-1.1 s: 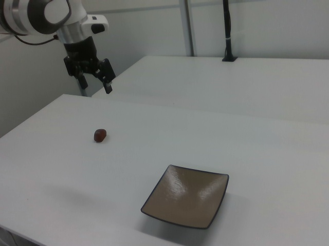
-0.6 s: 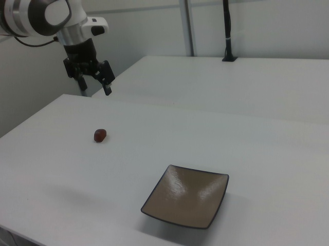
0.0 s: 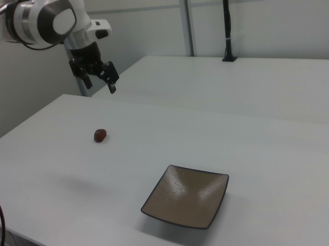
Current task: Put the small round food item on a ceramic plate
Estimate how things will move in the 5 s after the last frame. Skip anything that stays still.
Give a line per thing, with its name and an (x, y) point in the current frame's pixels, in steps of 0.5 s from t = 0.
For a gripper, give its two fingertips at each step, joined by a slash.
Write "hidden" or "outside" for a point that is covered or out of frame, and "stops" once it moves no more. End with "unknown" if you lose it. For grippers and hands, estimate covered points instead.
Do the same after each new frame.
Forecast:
small reddish-brown food item: (100, 135) (100, 135) (100, 135) (100, 135) (100, 135) (100, 135) (100, 135) (100, 135) (101, 135) (101, 130) (98, 110)
gripper: (113, 92)/(91, 88) (117, 92)/(97, 87) (110, 100)/(93, 94) (109, 103)/(93, 97) (109, 113)/(93, 107) (107, 125)/(91, 123) (108, 132)/(92, 130) (109, 136)/(94, 135) (104, 137)/(98, 136) (103, 135)/(101, 135) (99, 112)/(98, 111)

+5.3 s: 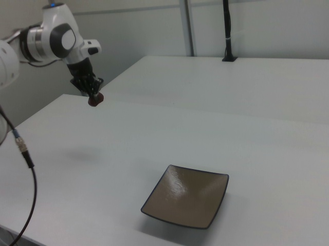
small reddish-brown food item: (96, 99) (108, 103) (120, 107) (141, 122) (163, 148) (176, 171) (189, 194) (189, 198) stops
gripper: (96, 101)/(94, 101) (94, 97)/(91, 97) (106, 100)/(104, 99) (141, 124)/(138, 124) (175, 152)/(172, 151) (191, 173)/(189, 172) (191, 194)/(188, 193) (194, 201)/(185, 198) (200, 204)/(175, 197) (193, 179)/(170, 171) (170, 125)/(148, 118)

